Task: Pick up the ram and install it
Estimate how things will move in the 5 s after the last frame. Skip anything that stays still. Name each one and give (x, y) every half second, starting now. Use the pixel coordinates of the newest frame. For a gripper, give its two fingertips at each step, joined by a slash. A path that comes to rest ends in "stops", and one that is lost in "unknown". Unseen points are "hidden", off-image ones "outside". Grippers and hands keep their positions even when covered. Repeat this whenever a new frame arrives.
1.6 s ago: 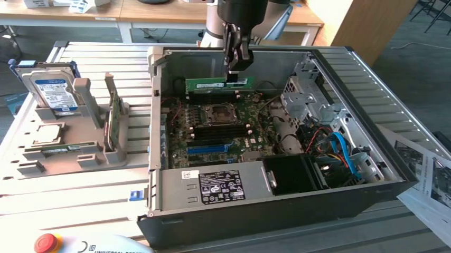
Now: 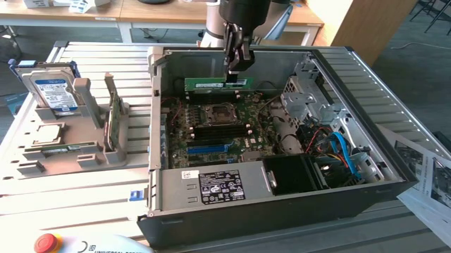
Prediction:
green RAM stick: (218, 85) (221, 85) (223, 86) (223, 88) (222, 91) (222, 93) (222, 97) (221, 98) (221, 101) (221, 104) (221, 105)
gripper: (229, 79)/(229, 80) (232, 80)/(233, 80) (234, 81)/(234, 81) (234, 83)/(234, 84) (233, 87)/(233, 87) (233, 90)/(233, 91) (232, 93)/(232, 93) (232, 95)/(232, 96) (231, 98)/(231, 99) (231, 100)/(231, 101) (230, 102)/(231, 103)

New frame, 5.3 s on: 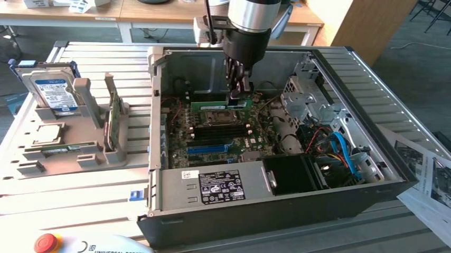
green RAM stick: (221, 106) (222, 107) (223, 107) (223, 109) (223, 111) (223, 112) (224, 114) (224, 116) (224, 118) stops
gripper: (231, 103)/(231, 104) (232, 103)/(232, 104) (233, 104)/(233, 105) (233, 105)/(233, 106) (233, 107)/(233, 108) (233, 108)/(233, 109) (233, 110)/(233, 111) (233, 112)/(233, 113) (233, 114)/(233, 115) stops

